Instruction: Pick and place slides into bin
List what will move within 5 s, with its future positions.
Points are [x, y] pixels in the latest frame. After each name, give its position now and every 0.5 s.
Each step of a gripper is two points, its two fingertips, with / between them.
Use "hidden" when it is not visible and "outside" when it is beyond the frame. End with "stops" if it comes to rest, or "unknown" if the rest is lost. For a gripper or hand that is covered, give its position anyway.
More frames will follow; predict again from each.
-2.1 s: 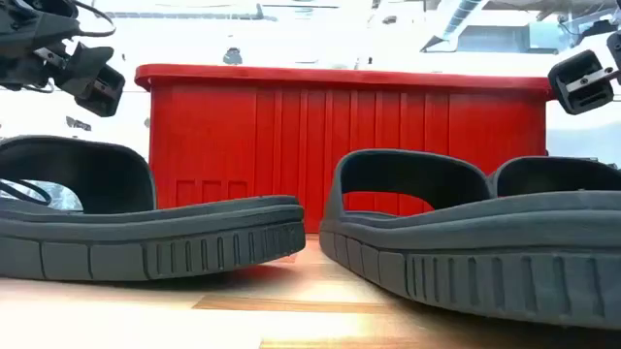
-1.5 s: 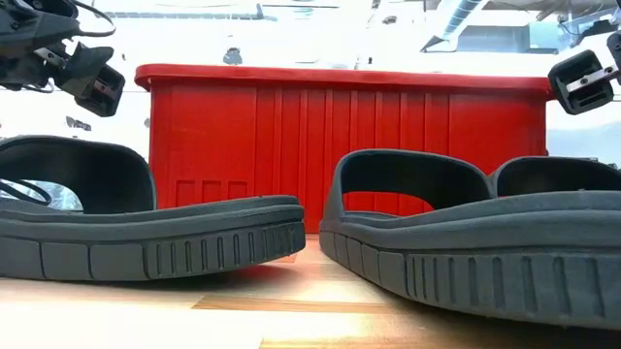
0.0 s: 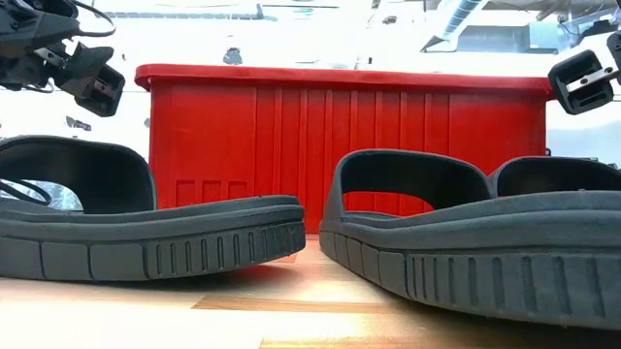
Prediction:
robot's left gripper: [110, 52]/[79, 30] [110, 52]/[79, 30] [110, 52]/[79, 30] [120, 51]/[94, 30] [107, 17]/outside [21, 26]/[10, 6] outside outside outside [11, 149]/[10, 145] outside

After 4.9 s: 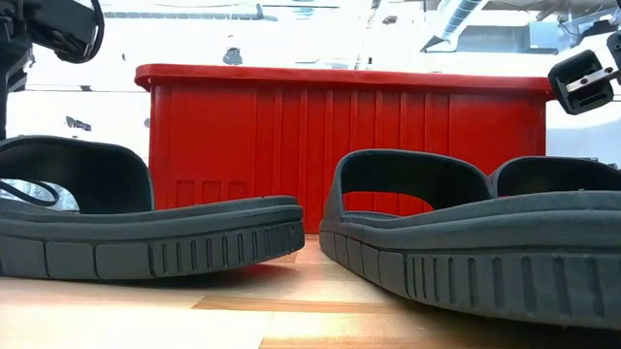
black slide sandal: [121, 217] [113, 198] [109, 168] [94, 145] [77, 133] [66, 126] [47, 211] [19, 218] [82, 126] [144, 39] hidden
robot's left gripper: outside outside outside outside [25, 230]/[27, 236] [22, 248]/[22, 248] [26, 220]/[26, 221] [35, 164]/[35, 164] [101, 54]/[101, 54] outside outside

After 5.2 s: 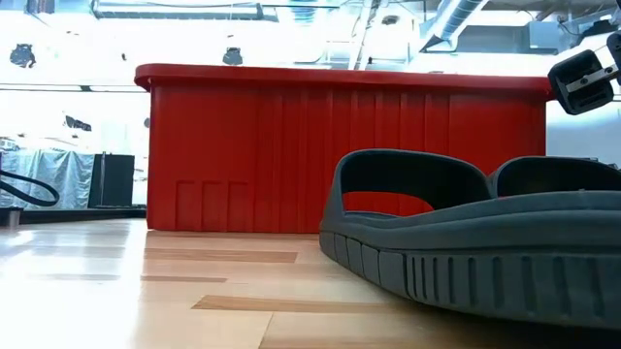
black slide sandal: hidden hidden hidden [215, 4] [248, 43] [260, 95] hidden hidden hidden hidden hidden
robot's left gripper: outside outside outside outside [241, 12]/[241, 12] [245, 78]/[245, 78] [241, 102]/[241, 102] [244, 104]/[244, 104] [245, 135]/[245, 135] stops

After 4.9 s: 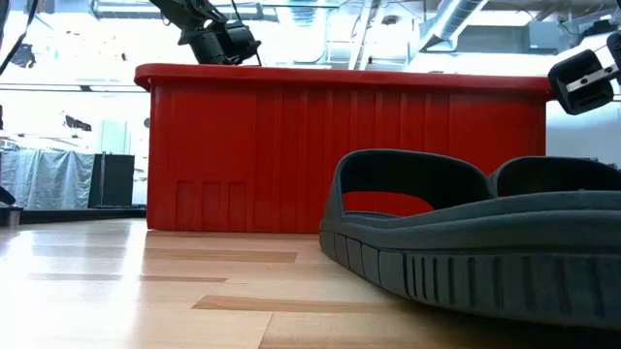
robot's left gripper: [247, 134]/[247, 134] [247, 133]/[247, 133] [251, 100]/[253, 100] outside outside outside outside outside outside outside outside

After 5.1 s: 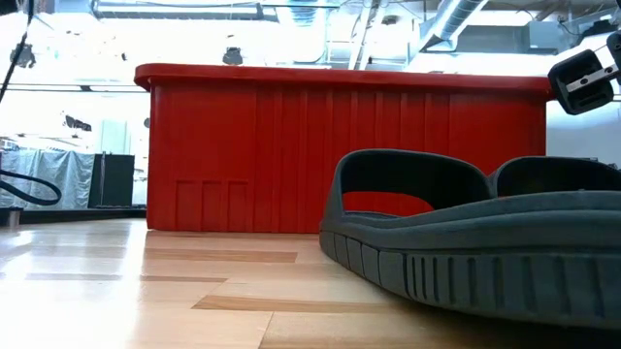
black slide sandal: [475, 238] [475, 238] [475, 238] [475, 238] [475, 238] [475, 238] [475, 238] [475, 238] [475, 238] [475, 243] [473, 262]
robot's left gripper: outside outside outside outside outside outside outside outside [618, 17]/outside [571, 189]/outside [526, 275]/outside

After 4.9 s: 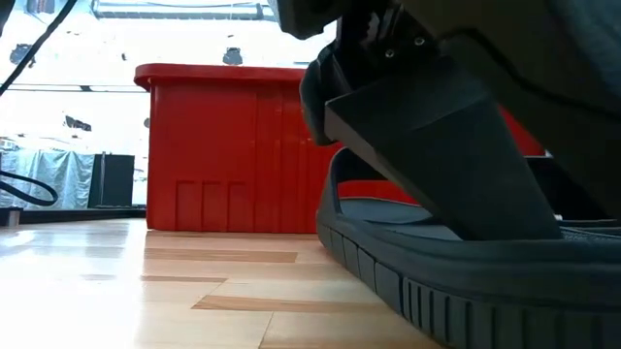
black slide sandal: [474, 262] [469, 263] [486, 185] [456, 82] hidden hidden hidden hidden [314, 31] hidden hidden
robot's left gripper: [535, 278]/outside outside outside outside outside outside outside outside outside [306, 89]/[306, 89] [282, 149]/[282, 149]

